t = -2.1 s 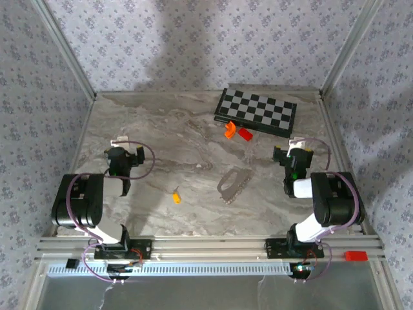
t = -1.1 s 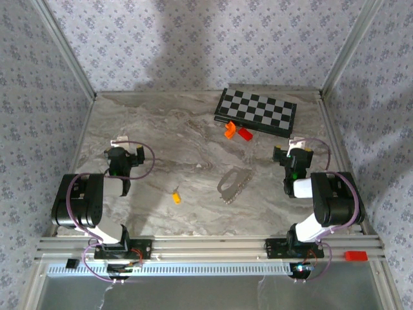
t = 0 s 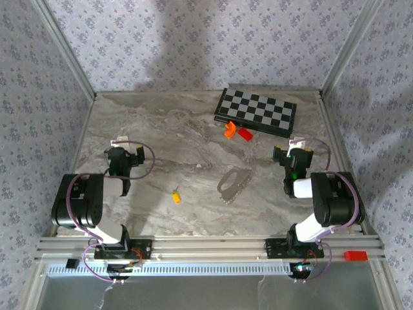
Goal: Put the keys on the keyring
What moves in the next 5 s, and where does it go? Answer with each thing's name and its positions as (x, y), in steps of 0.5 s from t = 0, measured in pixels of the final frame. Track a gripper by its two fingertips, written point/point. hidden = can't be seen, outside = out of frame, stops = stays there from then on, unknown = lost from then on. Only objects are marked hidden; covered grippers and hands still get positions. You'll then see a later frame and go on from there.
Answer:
robot's left gripper: (114, 150)/(136, 147) (114, 150)/(136, 147) (114, 149)/(136, 146) (124, 144)/(147, 140) (156, 164)/(177, 164) (166, 173)/(184, 176) (158, 175)/(177, 175) (154, 176)/(171, 175) stops
robot's right gripper: (281, 147)/(303, 150) (281, 147)/(303, 150) (282, 145)/(305, 148) (283, 133)/(307, 141) (241, 179)/(264, 175) (219, 195)/(232, 186) (212, 196)/(222, 187) (213, 199)/(220, 191) (218, 202)/(224, 195) (220, 201)/(224, 195) (221, 199)/(224, 195)

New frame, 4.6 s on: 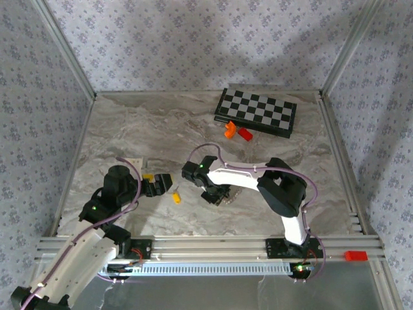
metal keyring plate with rings: (234, 185) (234, 185) (234, 185) (234, 185) (231, 184) (224, 184) (215, 191) (211, 195) (212, 195) (214, 195) (217, 194)
robot's left gripper: (153, 177)/(171, 176) (153, 177)/(171, 177) (153, 177)/(170, 176) (152, 177)/(170, 176) (151, 177)/(169, 176) (154, 171)/(169, 175) (167, 167)/(177, 177) (190, 177)/(195, 193) (206, 184)/(207, 204) (212, 191)/(213, 211) (210, 191)/(210, 213)
robot's right gripper: (220, 201)/(224, 195) (221, 199)/(224, 195) (222, 199)/(224, 196) (223, 198)/(225, 196) (223, 196)/(224, 196) (219, 187)/(219, 187) (213, 189)/(213, 188) (208, 187)/(209, 187) (213, 186)/(213, 185) (215, 183)/(215, 183) (217, 182)/(217, 182)

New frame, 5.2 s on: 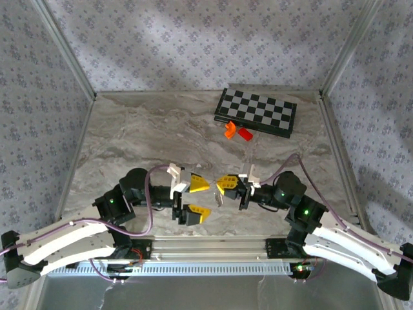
metal keyring plate with rings: (218, 193) (216, 192) (217, 192) (214, 194) (210, 200) (209, 202) (214, 203) (209, 202) (210, 203) stops
robot's left gripper: (209, 187)/(211, 210) (210, 183)/(214, 207) (213, 188)/(214, 212) (205, 185)/(207, 205) (204, 178)/(208, 195) (206, 183)/(208, 192) (208, 188)/(208, 190) (209, 189)/(209, 189) (208, 193)/(208, 193) (208, 196)/(208, 196) (207, 197)/(207, 197)
robot's right gripper: (217, 183)/(217, 183) (217, 183)/(217, 183) (217, 182)/(217, 182) (217, 184)/(217, 184) (214, 189)/(214, 189) (211, 190)/(212, 190) (211, 191)/(211, 190) (211, 190)/(211, 190) (216, 197)/(218, 188) (214, 200)/(216, 190) (212, 199)/(213, 193)

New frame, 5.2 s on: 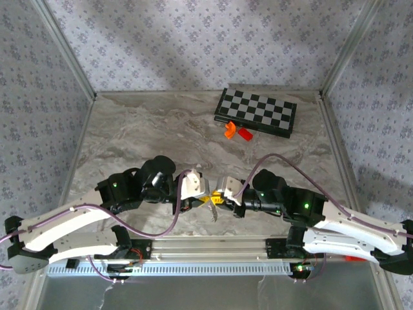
robot's left gripper: (208, 197)/(208, 197) (206, 191)/(208, 201) (197, 188)/(200, 203) (201, 188)/(203, 199) (207, 190)/(208, 200) (206, 190)/(206, 195) (206, 194)/(206, 194) (205, 196)/(205, 196) stops

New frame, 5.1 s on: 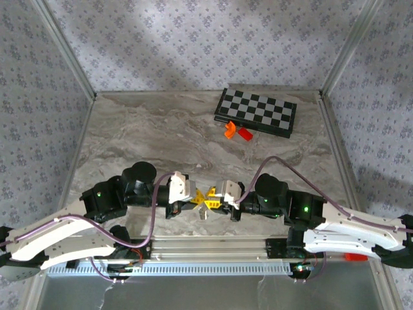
metal keyring plate with rings: (204, 205) (205, 210) (204, 212) (201, 207) (200, 208) (199, 210) (199, 210) (199, 207) (197, 201) (192, 201) (186, 201)
robot's left gripper: (203, 198)/(203, 198) (202, 194)/(203, 199) (198, 192)/(199, 199) (197, 192)/(198, 199) (197, 192)/(198, 201) (199, 194)/(199, 201) (200, 198)/(200, 198) (199, 198)/(199, 198) (193, 193)/(193, 193) (185, 193)/(185, 193) (179, 194)/(179, 194)
robot's right gripper: (205, 202)/(206, 196) (206, 199)/(206, 199) (203, 202)/(203, 201) (201, 202)/(201, 202) (202, 200)/(202, 200) (201, 201)/(201, 200) (201, 200)/(201, 200) (200, 203)/(201, 193) (211, 189)/(220, 168) (208, 175)/(221, 165) (188, 179)/(199, 171)

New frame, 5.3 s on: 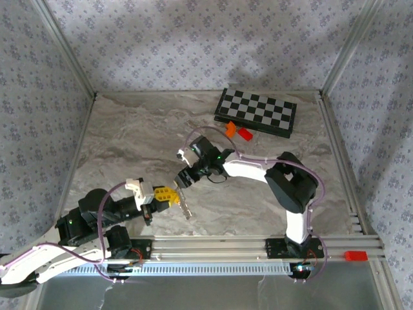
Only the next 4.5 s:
metal keyring plate with rings: (183, 201) (182, 203) (176, 204) (177, 204) (180, 204) (176, 204) (175, 203) (174, 201) (177, 202) (179, 202)
key with yellow tag: (176, 196) (176, 196) (176, 196) (176, 196) (176, 196) (177, 196) (184, 198) (202, 205) (214, 212) (215, 212)
robot's right gripper: (177, 182)/(185, 175) (168, 191)/(175, 184) (169, 193)/(173, 188) (170, 193)/(173, 189) (171, 194)/(173, 191) (172, 192)/(172, 192) (184, 191)/(184, 191) (208, 202)/(208, 202) (221, 210)/(221, 209) (222, 211)/(223, 210)

